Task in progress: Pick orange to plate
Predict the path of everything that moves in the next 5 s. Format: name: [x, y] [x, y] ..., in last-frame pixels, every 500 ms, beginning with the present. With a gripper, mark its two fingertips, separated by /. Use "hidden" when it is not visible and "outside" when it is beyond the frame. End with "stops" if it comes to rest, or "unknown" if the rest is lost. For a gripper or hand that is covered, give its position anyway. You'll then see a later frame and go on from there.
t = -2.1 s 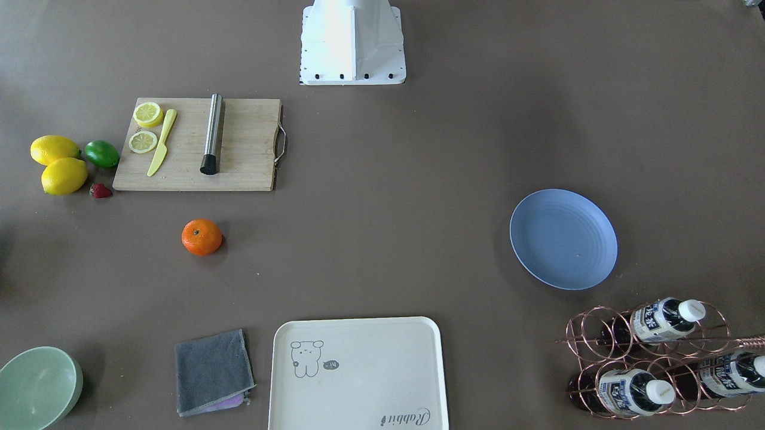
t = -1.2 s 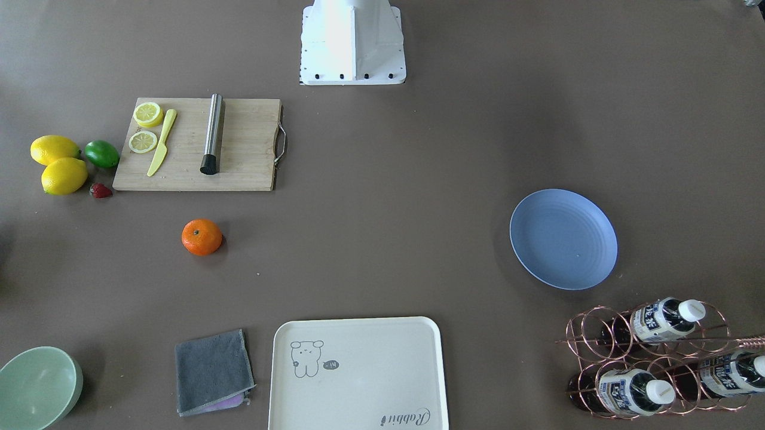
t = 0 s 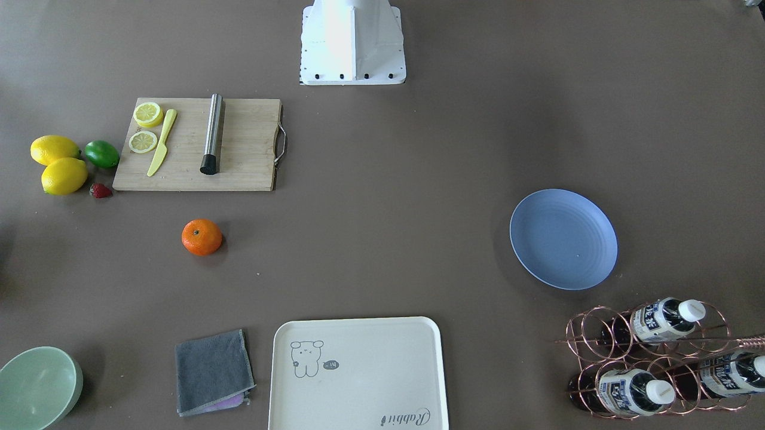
robot's left gripper: outside outside outside outside outside outside outside outside outside outside/[745, 216] [704, 229]/[666, 222]

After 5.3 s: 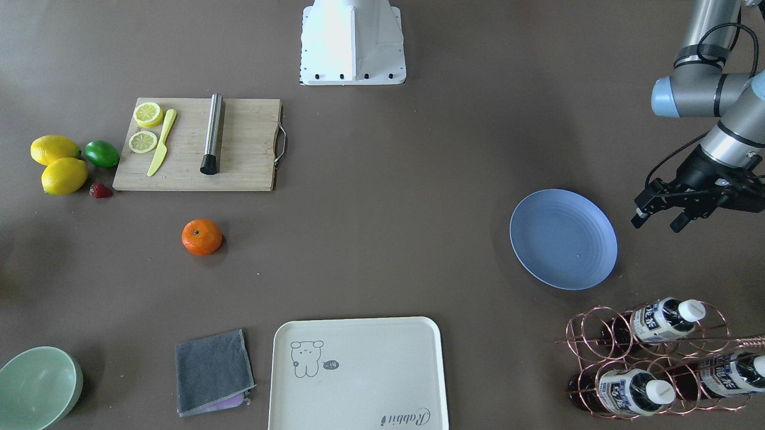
blue plate: [563, 239] [563, 239] [563, 239] [560, 237] [550, 237] [515, 237] [443, 223] [370, 209] [354, 214] [354, 222] [354, 222]
robot's left gripper: [672, 231]/[635, 227] [632, 236]/[597, 232] [618, 238]/[590, 234] [604, 237]/[603, 237] [605, 240]/[603, 239] [570, 233]/[569, 233] [464, 205]/[462, 205] [410, 193]/[409, 193] [405, 205]/[404, 205] [423, 202]/[394, 205] [428, 199]/[390, 203]
robot's right gripper: outside outside outside outside outside [62, 231]/[12, 230] [155, 227]/[107, 227] [198, 225]/[151, 224] [214, 220]/[168, 219] [219, 223]/[174, 221] [214, 238]/[170, 236]

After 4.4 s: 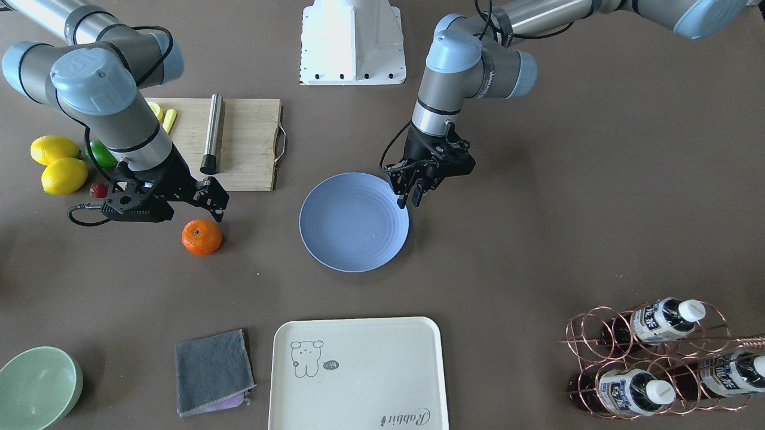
orange: [202, 237] [202, 237] [202, 237] [202, 237] [230, 236] [279, 229] [304, 223] [329, 218] [349, 214] stops
robot's left gripper: [420, 203]/[396, 206] [428, 199]/[390, 203] [428, 200]/[390, 203] [429, 201]/[391, 205] [460, 212]/[419, 212] [508, 210]/[466, 208] [532, 215]/[490, 214] [534, 215]/[492, 215] [535, 216]/[494, 216] [537, 209]/[496, 208] [569, 192]/[529, 189]
robot's right gripper: [220, 221]/[175, 219] [215, 236]/[170, 233] [217, 242]/[174, 240] [221, 241]/[187, 240] [252, 241]/[217, 242] [309, 227]/[272, 229] [348, 223]/[313, 224] [359, 218]/[325, 220] [372, 216]/[333, 218] [380, 213]/[337, 213] [319, 186]/[270, 186]

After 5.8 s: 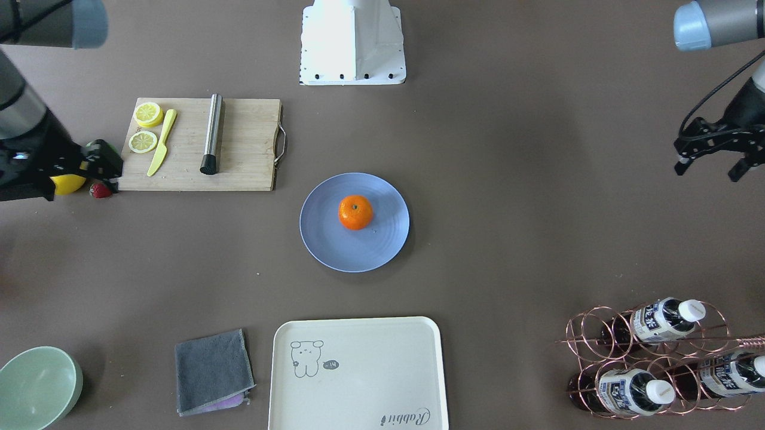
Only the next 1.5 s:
robot's left gripper: outside/[733, 167] outside outside outside
robot's right gripper: [29, 183]/outside outside outside outside

